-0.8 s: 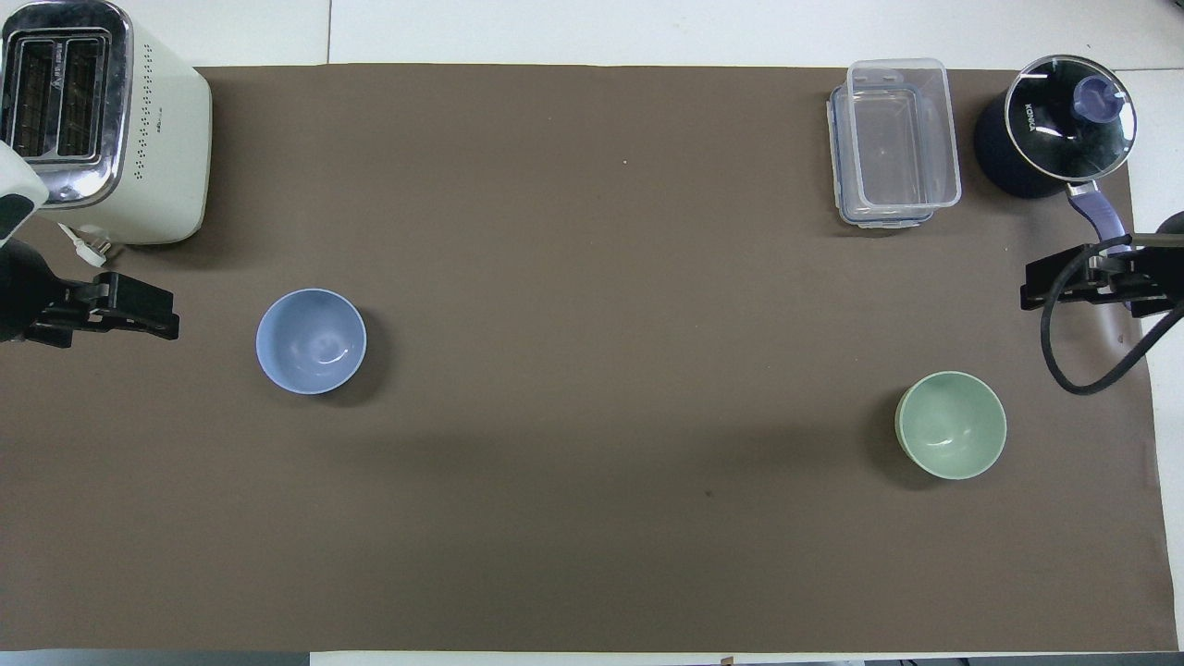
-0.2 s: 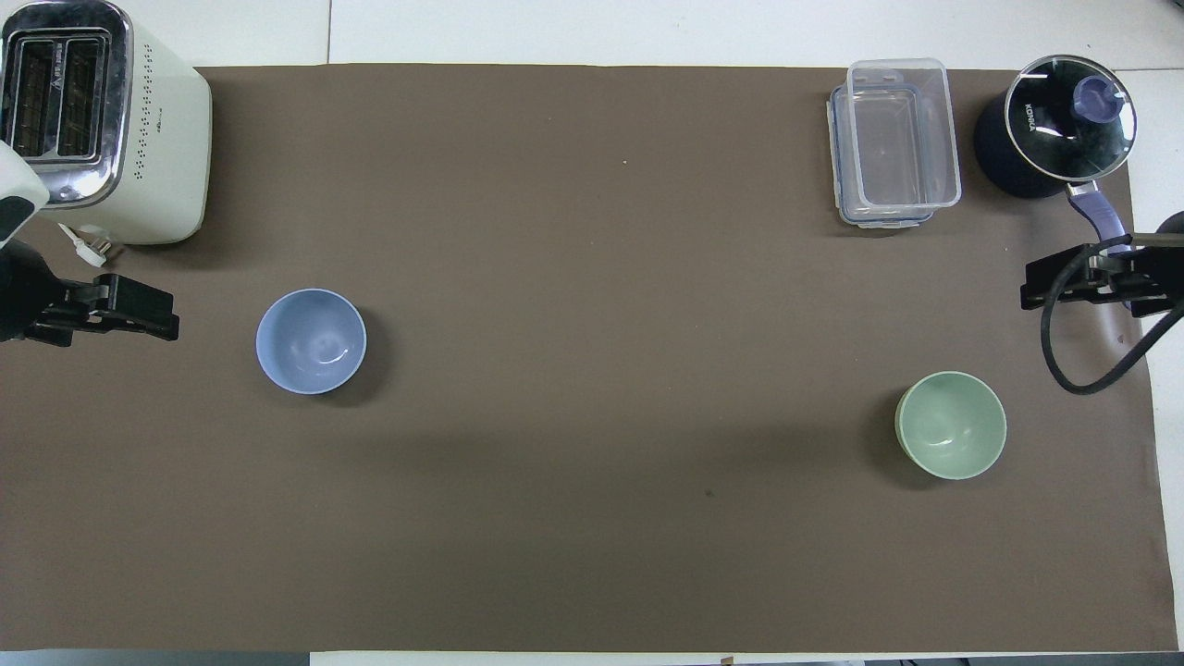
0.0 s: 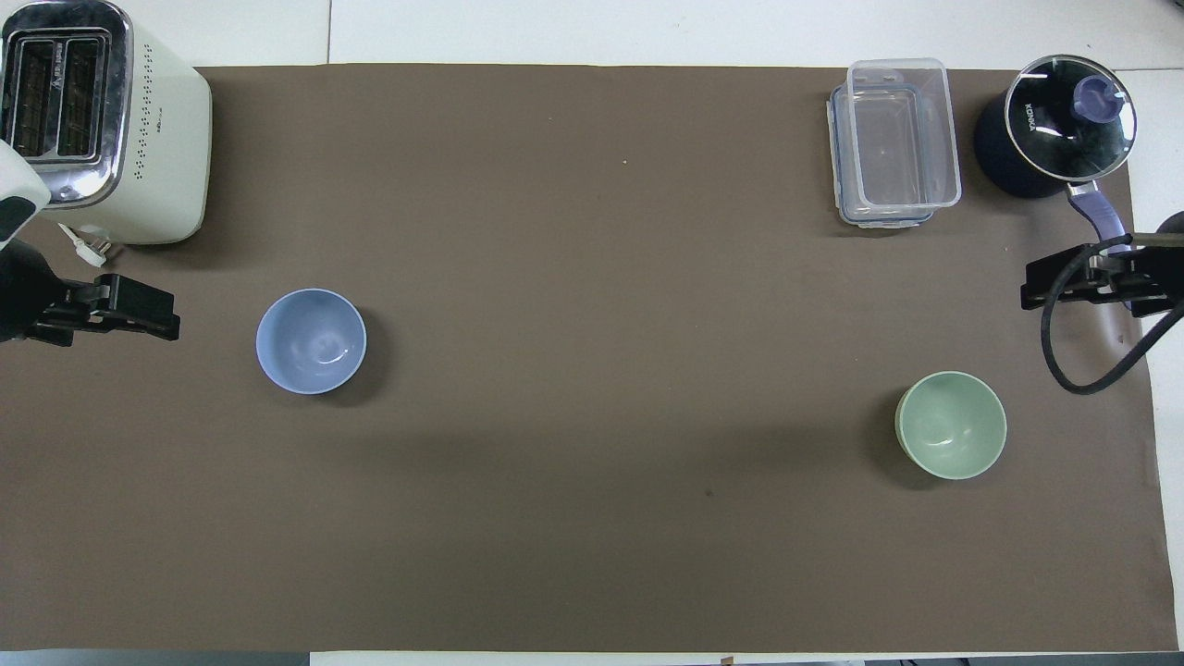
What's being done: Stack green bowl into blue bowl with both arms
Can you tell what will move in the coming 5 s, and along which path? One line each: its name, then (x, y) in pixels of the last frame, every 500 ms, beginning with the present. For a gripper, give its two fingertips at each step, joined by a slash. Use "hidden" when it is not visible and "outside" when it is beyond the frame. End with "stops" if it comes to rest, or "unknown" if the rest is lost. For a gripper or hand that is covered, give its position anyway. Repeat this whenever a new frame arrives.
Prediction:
blue bowl: (311, 340) (311, 340) (311, 340) (312, 344) (333, 347) (485, 368) (577, 401) (592, 407) stops
green bowl: (951, 426) (951, 426) (951, 426) (951, 426) (951, 426) (951, 426) (948, 424) (925, 404) (862, 391) (693, 402) (618, 402)
robot's left gripper: (167, 326)/(66, 332) (216, 328)/(131, 330) (287, 351)/(225, 350) (280, 352)/(250, 351) (278, 347)/(274, 347) (447, 369)/(443, 369) (529, 409)/(525, 409) (561, 415)/(545, 418) (511, 346)/(441, 370) (230, 311)/(148, 319) (162, 338)/(66, 340)
robot's right gripper: (1134, 303)/(1030, 297) (1141, 306)/(1036, 299) (1123, 321)/(1021, 314) (1108, 377)/(1022, 369) (1065, 414)/(992, 408) (1030, 422)/(965, 417) (999, 422)/(982, 421) (1014, 402)/(1010, 402) (921, 382)/(917, 382) (740, 394)/(737, 395) (644, 400)/(641, 401)

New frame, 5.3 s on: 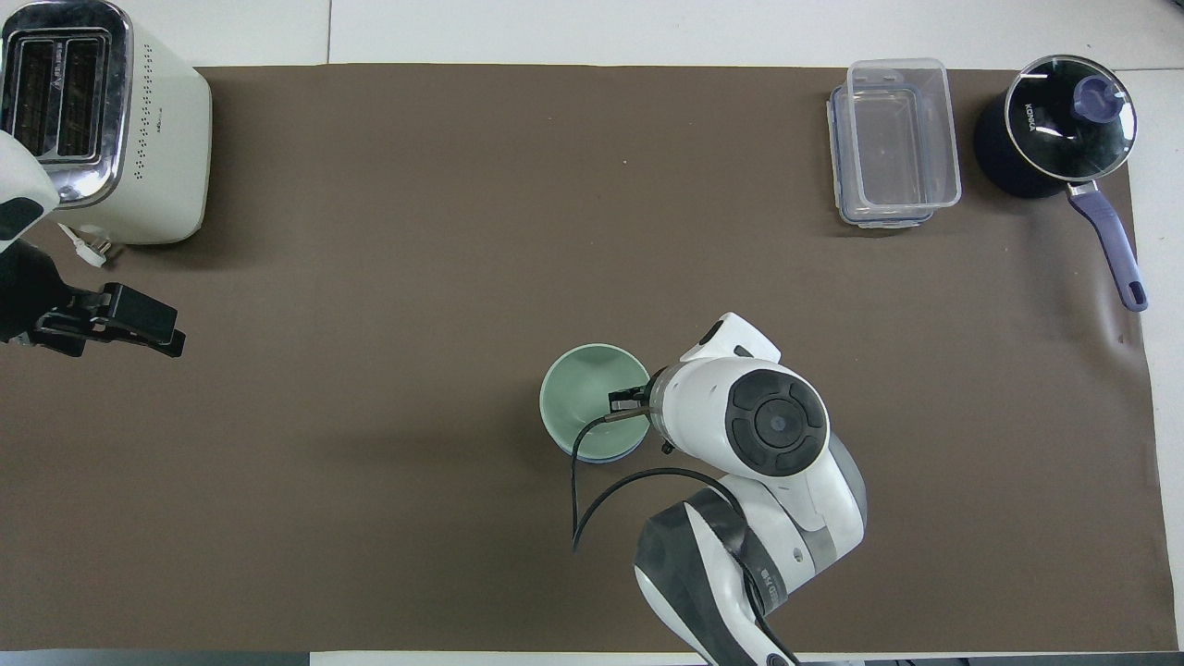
robot's left gripper: (172, 343)/(77, 344) (151, 323)/(51, 323) (149, 309)/(48, 309) stops
robot's right gripper: (652, 394)/(649, 395) (658, 395)/(654, 396) (658, 397)/(655, 397) (662, 398)/(647, 400) (752, 383)/(680, 384) (919, 348)/(841, 341) (1038, 310)/(951, 301) (1108, 282)/(1006, 273) (1167, 293)/(1063, 285) (1165, 299)/(1062, 290) (1143, 300)/(1041, 289)

